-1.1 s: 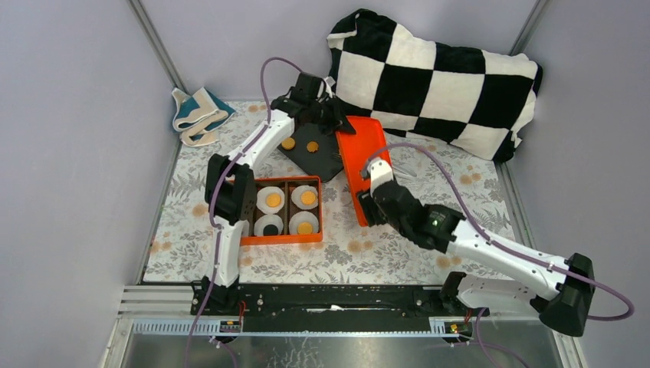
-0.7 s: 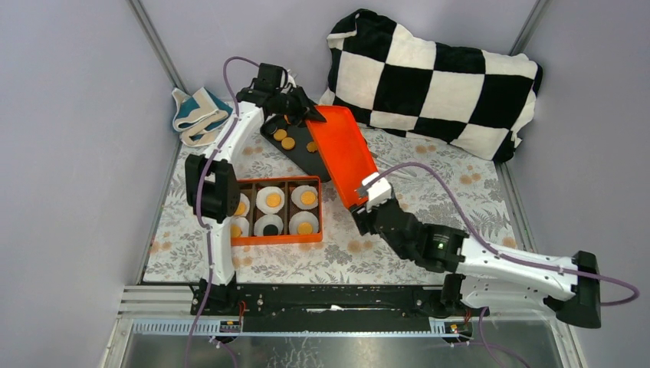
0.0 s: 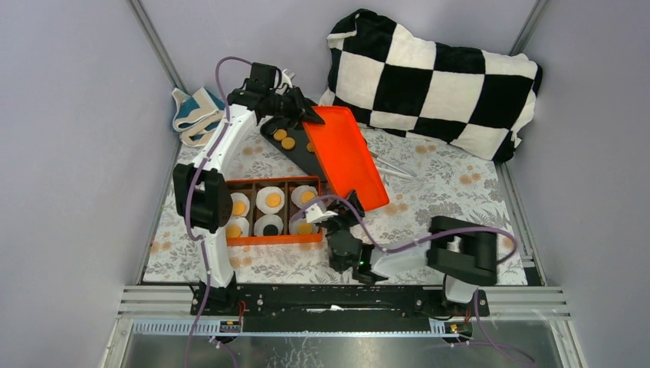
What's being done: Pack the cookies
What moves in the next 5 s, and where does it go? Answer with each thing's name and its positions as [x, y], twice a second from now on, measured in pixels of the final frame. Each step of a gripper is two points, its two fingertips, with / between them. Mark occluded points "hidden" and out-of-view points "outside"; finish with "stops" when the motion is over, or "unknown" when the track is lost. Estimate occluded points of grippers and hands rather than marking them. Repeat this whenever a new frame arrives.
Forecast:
orange lid: [346, 158] [343, 155] [336, 114] [330, 141] [350, 126] [350, 131] [353, 140] [347, 140] [320, 160] [300, 187] [302, 208]
orange box of cookies: [269, 210] [269, 210] [269, 210] [269, 210] [269, 210] [269, 210] [277, 211] [301, 211] [308, 211] stops
robot's left gripper: [319, 123]/[321, 121] [314, 121]/[317, 118] [283, 86]/[291, 70] [252, 78]/[252, 78] [217, 150]/[217, 150] [211, 204]/[211, 204] [217, 207]/[217, 207] [251, 198]/[251, 198] [234, 148]/[234, 148] [239, 162]/[239, 162] [243, 165]/[243, 165]
robot's right gripper: [340, 195]/[353, 189] [344, 185]/[347, 183] [352, 166]/[357, 164] [348, 157]/[352, 156] [385, 125]/[387, 126] [375, 133]/[377, 134] [376, 141]/[378, 142] [376, 144]/[378, 145] [359, 151]/[360, 153] [325, 169]/[326, 171] [333, 190]/[334, 192]

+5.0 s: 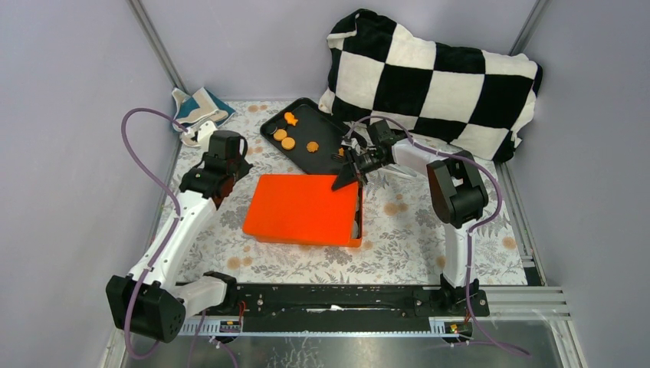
orange lid: [302, 208] [312, 209] [322, 208] [338, 206] [342, 208] [342, 208] [342, 208] [334, 207] [332, 205] [341, 206] [342, 206]
orange box of cookies: [308, 211] [315, 213] [322, 213] [337, 215] [342, 216] [342, 216] [342, 216] [334, 214] [332, 211] [341, 211] [342, 211]
robot's left gripper: [242, 165]/[242, 165] [261, 178]/[261, 178] [287, 209]/[287, 209] [292, 206]/[292, 206] [295, 211]/[295, 211] [288, 193]/[288, 193] [259, 211]/[259, 211] [281, 203]/[281, 203] [275, 204]/[275, 204] [285, 211]/[285, 211] [286, 207]/[286, 207]
robot's right gripper: [333, 190]/[334, 191] [343, 191]/[344, 193] [351, 190]/[356, 195] [365, 179]/[378, 185] [386, 175]/[406, 184] [409, 179]/[423, 185] [416, 217]/[416, 217] [388, 222]/[388, 222] [386, 209]/[386, 209] [391, 185]/[391, 185] [390, 209]/[390, 209]

